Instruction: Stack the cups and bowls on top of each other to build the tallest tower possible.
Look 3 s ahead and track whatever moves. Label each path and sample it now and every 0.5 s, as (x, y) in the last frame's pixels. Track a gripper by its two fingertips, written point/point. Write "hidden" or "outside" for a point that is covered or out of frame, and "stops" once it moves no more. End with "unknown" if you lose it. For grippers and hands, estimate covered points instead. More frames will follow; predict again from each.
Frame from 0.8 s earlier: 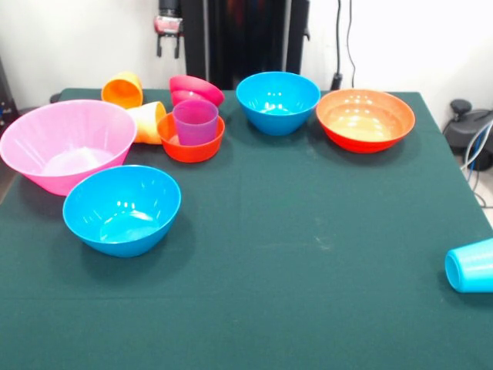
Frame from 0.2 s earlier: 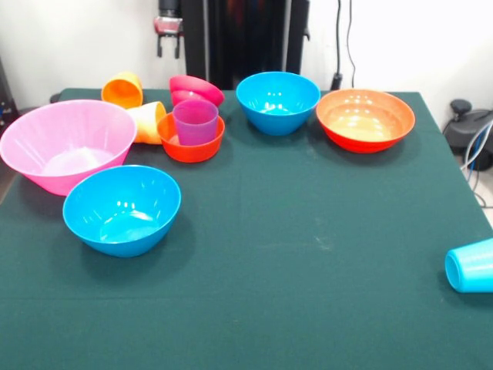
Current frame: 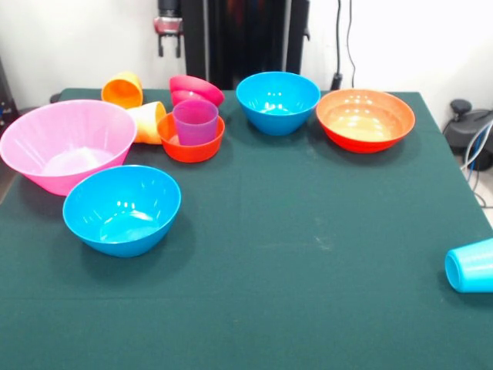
gripper: (177, 56)/(164, 55) (181, 41)/(168, 42) (179, 19)/(166, 19) (178, 15)/(166, 16) (178, 17)/(165, 18) (176, 24)/(163, 24) (171, 41)/(159, 39)

